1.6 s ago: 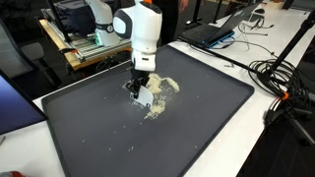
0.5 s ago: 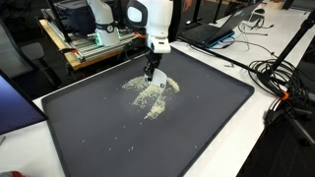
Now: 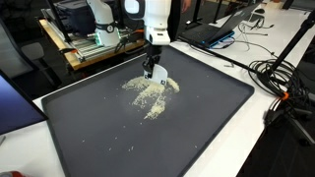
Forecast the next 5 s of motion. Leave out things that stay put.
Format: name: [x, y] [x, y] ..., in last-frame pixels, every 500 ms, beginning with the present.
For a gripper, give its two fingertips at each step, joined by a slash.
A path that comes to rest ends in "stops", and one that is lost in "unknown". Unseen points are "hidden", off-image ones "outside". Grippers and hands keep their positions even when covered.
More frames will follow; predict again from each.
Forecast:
white plastic scraper: [156, 74] [157, 57] [157, 40] [164, 26] [168, 22] [176, 22] [184, 25] [183, 31] [181, 36] [179, 37] [177, 39]
gripper: [150, 77]/[151, 77] [151, 64]/[151, 64] [150, 47]/[151, 47] [156, 34]/[156, 34] [162, 29]/[162, 29] [169, 29]/[169, 29] [179, 31]/[179, 31] [181, 36]/[181, 36] [177, 40]/[177, 40] [173, 41]/[173, 41] [172, 42]/[172, 42]

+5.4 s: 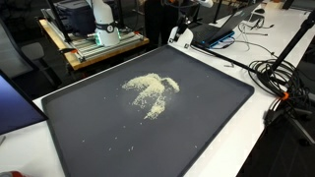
white plastic scraper: [181, 37] [185, 36] [191, 38] [183, 47] [167, 54] [153, 61] [149, 70] [142, 84] [134, 96] [127, 103] [121, 106]
gripper: [176, 41]/[175, 41] [179, 40]/[179, 40] [182, 44]/[183, 43] [174, 52]/[175, 52] [160, 55]/[161, 54] [144, 61]/[144, 61] [143, 65]/[144, 65] [134, 82]/[135, 82] [133, 90]/[134, 90] [129, 95]/[130, 95] [124, 99]/[125, 98]

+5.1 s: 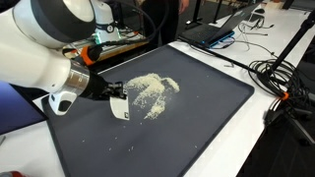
white plastic scraper: [120, 107] [115, 104] [113, 101] [115, 95] [119, 88] [121, 80] [115, 79] [104, 80] [98, 80] [97, 74] [90, 59]
computer monitor with blue screen: [16, 107] [16, 107] [16, 103] [17, 97] stops
gripper: [123, 98]/[124, 98] [118, 96]/[119, 96] [115, 94]/[116, 93] [117, 89]/[117, 88] [119, 83]/[119, 83] [125, 76]/[126, 75] [117, 76]/[118, 76] [111, 79]/[112, 79] [105, 78]/[106, 77] [106, 76]/[107, 76] [97, 63]/[97, 63]

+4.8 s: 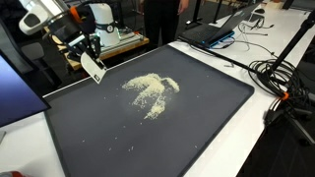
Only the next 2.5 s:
white plastic scraper: [94, 67] [87, 46] [94, 21] [120, 10] [140, 4] [148, 4]
gripper: [101, 69]/[102, 69] [93, 52]/[94, 52] [98, 33]/[99, 32] [117, 16]/[118, 16] [134, 10]/[135, 10] [142, 10]/[142, 10]

